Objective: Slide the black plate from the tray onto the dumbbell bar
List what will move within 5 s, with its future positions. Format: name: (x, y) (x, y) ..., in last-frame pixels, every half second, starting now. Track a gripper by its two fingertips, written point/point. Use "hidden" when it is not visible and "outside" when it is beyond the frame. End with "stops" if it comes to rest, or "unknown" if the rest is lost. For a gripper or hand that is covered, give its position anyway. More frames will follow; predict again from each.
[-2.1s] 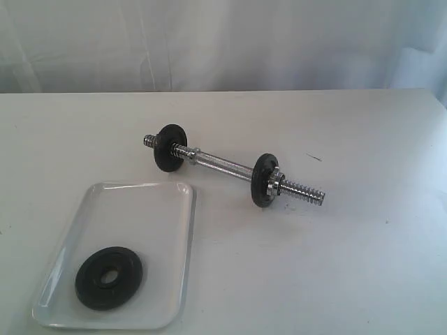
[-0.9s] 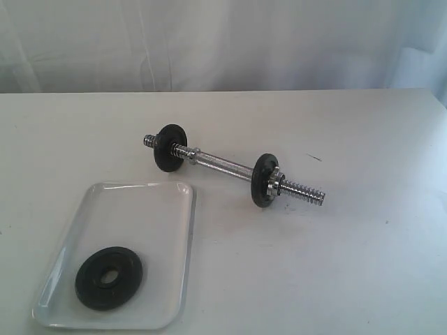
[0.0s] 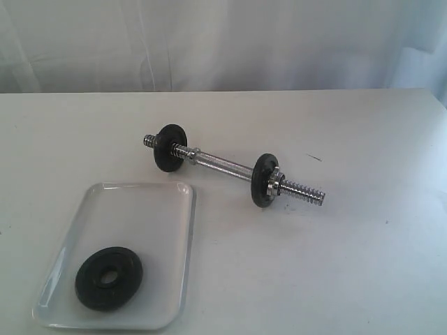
robot's right gripper: outside (339, 61)/(367, 63) (279, 76)/(309, 74) (230, 102)/(257, 97) (200, 147)/(222, 134) (193, 163)/(213, 145) (190, 179)/(208, 159) (192, 180)/(206, 161) (193, 180)/(206, 162) (194, 181)/(206, 163) (199, 175)/(207, 163)

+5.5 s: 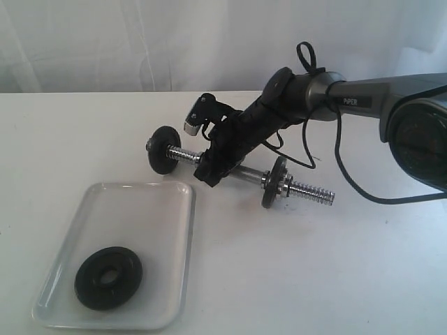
chrome dumbbell with black plates: (230, 170) (225, 170) (230, 170) (227, 174) (244, 170) (256, 171) (259, 171) (271, 172) (276, 172) stops
robot's left gripper: outside outside outside outside outside outside outside (12, 200)/(15, 199) (58, 201)/(82, 192) (75, 246)/(120, 243) (84, 269)/(138, 283)
robot's right gripper: (197, 177)/(204, 165) (191, 179)/(197, 165) (195, 177)/(201, 165) (193, 184)/(197, 171) (209, 176)/(210, 163) (213, 172)/(215, 159) (216, 173)/(217, 160) (235, 177)/(233, 163) (237, 178)/(236, 164) (243, 179)/(241, 165) (243, 180)/(241, 165)

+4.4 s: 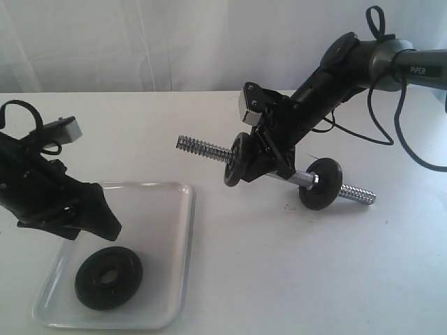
black weight plate: (109, 278) (109, 278) (109, 278) (109, 278) (109, 278) (108, 278) (108, 278) (107, 278) (123, 250) (122, 185) (120, 133)
robot's left gripper: (74, 236)/(118, 230) (84, 265)/(138, 279) (70, 263)/(127, 285) (84, 260)/(140, 284) (84, 269)/(141, 293) (81, 273)/(137, 299) (80, 276)/(136, 301) (80, 272)/(136, 297) (100, 241)/(155, 263) (121, 202)/(172, 196) (112, 141)/(133, 109)

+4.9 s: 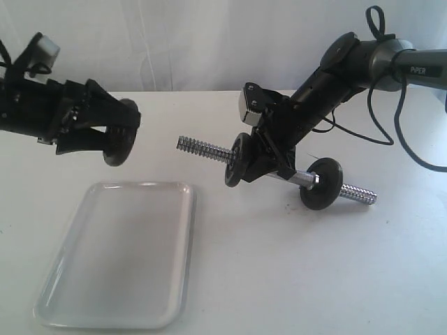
black weight plate: (122, 133) (115, 133) (114, 134) (132, 138) (147, 141) (159, 141) (171, 142) (183, 145) (195, 150) (204, 153) (213, 153)
robot's left gripper: (113, 151)/(142, 122) (112, 143)/(117, 107) (117, 153)/(122, 119) (141, 161)/(150, 130) (156, 160)/(166, 128) (169, 167)/(180, 135) (176, 161)/(186, 129) (178, 168)/(189, 137) (187, 166)/(198, 137) (205, 167)/(220, 143) (213, 167)/(230, 143)

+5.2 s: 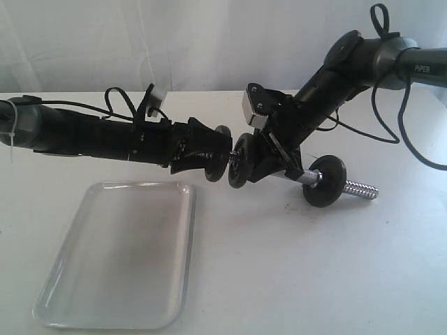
black weight plate: (219, 154) (219, 154) (227, 163) (233, 166) (236, 165) (232, 168) (226, 166) (225, 164) stops
robot's left gripper: (216, 166)/(235, 143) (216, 166)/(236, 143) (220, 147)/(237, 117) (198, 134)/(214, 107) (145, 114)/(163, 89) (143, 118)/(162, 97) (142, 122)/(162, 103) (142, 123)/(161, 104) (142, 123)/(161, 104) (142, 124)/(161, 105) (125, 117)/(127, 116)
robot's right gripper: (247, 182)/(242, 167) (246, 181)/(242, 166) (246, 185)/(242, 170) (248, 184)/(244, 169) (252, 185)/(249, 170) (249, 187)/(247, 172) (244, 187)/(243, 161) (244, 184)/(244, 158) (248, 179)/(249, 153) (257, 169)/(260, 144) (269, 119)/(276, 112)

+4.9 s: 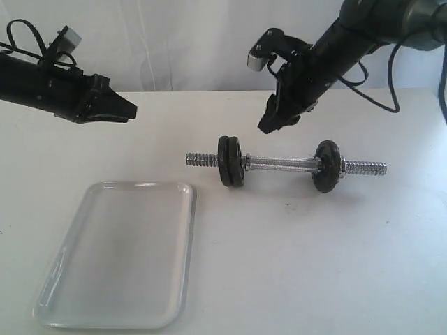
robot's left gripper: (130, 121)/(140, 114) (48, 133)/(50, 132) (1, 144)/(4, 144) outside outside outside outside outside outside outside outside
robot's right gripper: (261, 132)/(271, 118) (321, 102)/(321, 102) (388, 111)/(388, 111) (429, 93)/(429, 93) outside outside outside outside outside outside outside

